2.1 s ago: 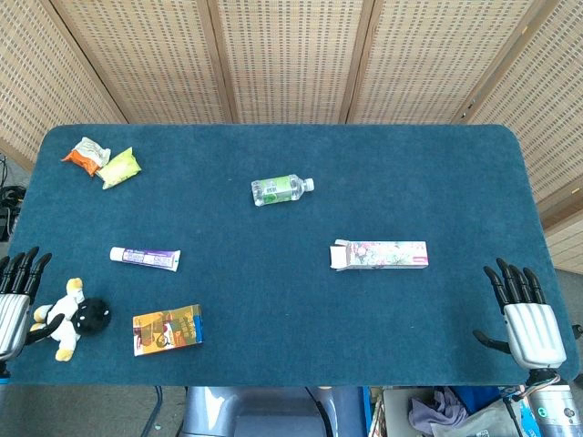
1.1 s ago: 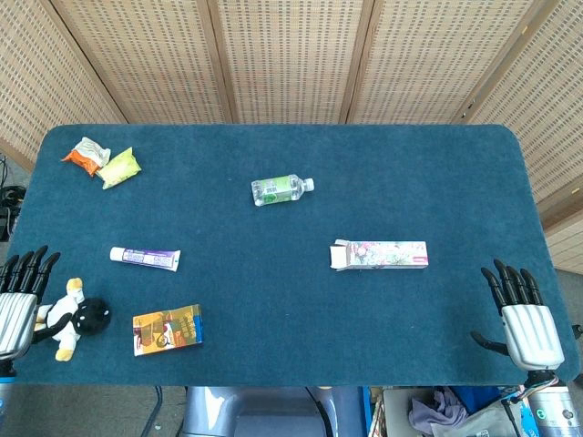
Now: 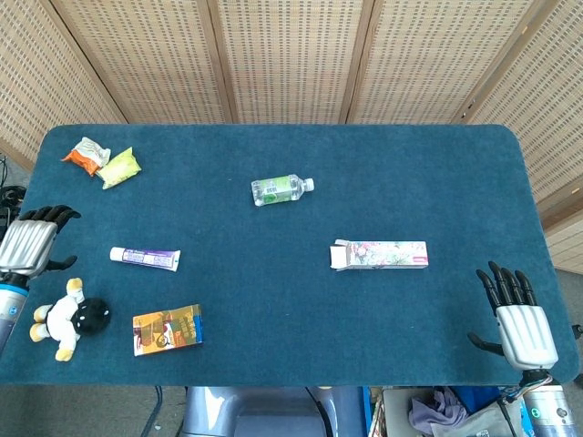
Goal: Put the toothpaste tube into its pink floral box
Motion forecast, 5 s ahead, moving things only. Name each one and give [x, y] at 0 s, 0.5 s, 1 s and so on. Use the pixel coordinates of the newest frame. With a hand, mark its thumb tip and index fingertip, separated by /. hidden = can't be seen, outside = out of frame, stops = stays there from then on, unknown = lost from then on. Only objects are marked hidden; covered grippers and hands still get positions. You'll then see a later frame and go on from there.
purple toothpaste tube: [146, 259] [146, 259] [146, 259] [146, 259] [146, 259] [146, 260] [151, 245] [146, 234] [142, 232] [144, 234] [147, 237]
left robot hand: [76, 258]/[80, 216] [96, 253]/[100, 226] [105, 263]/[112, 236] [118, 266]/[128, 239] [127, 267]/[136, 242] [133, 269]/[140, 246] [137, 255]/[143, 234] [133, 244]/[134, 225] [130, 242]/[128, 224] [132, 244]/[131, 226] [135, 246]/[134, 229]
right robot hand: [468, 334]/[477, 270] [469, 333]/[479, 269] [471, 333]/[481, 269] [471, 333]/[481, 269] [471, 333]/[481, 269] [470, 334]/[480, 270] [468, 335]/[478, 270] [453, 326]/[459, 261] [421, 303]/[418, 241] [393, 288]/[387, 231] [386, 281]/[383, 234]

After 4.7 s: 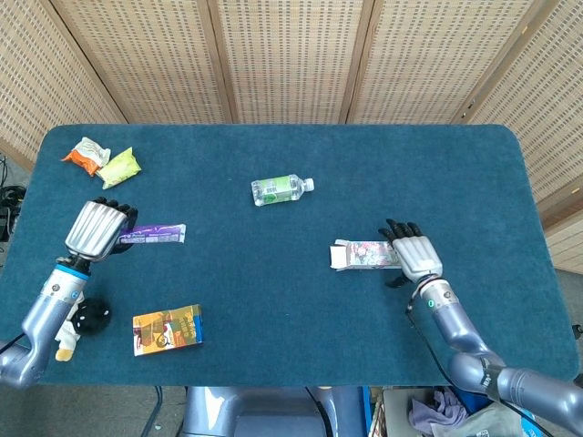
purple toothpaste tube: [144, 235] [149, 238] [153, 240] [169, 246] [203, 251] [228, 254] [245, 262] [257, 268] [267, 272] [276, 274] [288, 273]
pink floral box: [381, 255] [381, 255] [374, 258] [365, 264] [353, 268] [341, 271] [334, 274] [331, 277] [328, 281] [324, 282] [322, 281]
left robot hand: [132, 245]/[131, 227] [137, 247]/[136, 230] [140, 249]/[139, 232] [155, 255]/[154, 237] [184, 261]/[185, 241] [209, 263]/[210, 244] [226, 269]/[227, 250] [237, 276]/[238, 256] [246, 279]/[246, 260] [254, 282]/[255, 263] [265, 280]/[269, 260]
right robot hand: [386, 284]/[380, 230] [386, 279]/[385, 237] [380, 277]/[383, 242] [372, 281]/[377, 248] [361, 287]/[365, 253] [349, 290]/[354, 257] [343, 293]/[348, 260] [340, 297]/[344, 263] [337, 300]/[340, 266] [332, 302]/[335, 267] [327, 301]/[332, 265]

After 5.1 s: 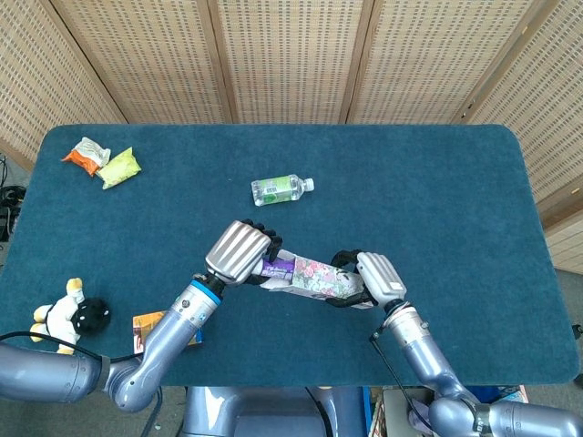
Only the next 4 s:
purple toothpaste tube: [291, 271] [309, 269] [323, 250] hidden hidden hidden hidden hidden hidden
pink floral box: [322, 280] [322, 275] [336, 254] [345, 255] [367, 266] [406, 293] [415, 309] [416, 312] [419, 313]
left robot hand: [268, 279]/[272, 259] [288, 269]/[302, 237] [290, 250]/[305, 225] [275, 259]/[299, 210] [242, 273]/[266, 211] [180, 294]/[187, 232] [151, 308]/[148, 248] [138, 308]/[129, 249] [114, 315]/[108, 258]
right robot hand: [326, 300]/[332, 264] [322, 294]/[332, 255] [338, 278]/[353, 239] [348, 278]/[363, 241] [371, 287]/[384, 251] [410, 312]/[423, 280] [421, 328]/[432, 294] [431, 333]/[443, 276] [455, 326]/[460, 264]

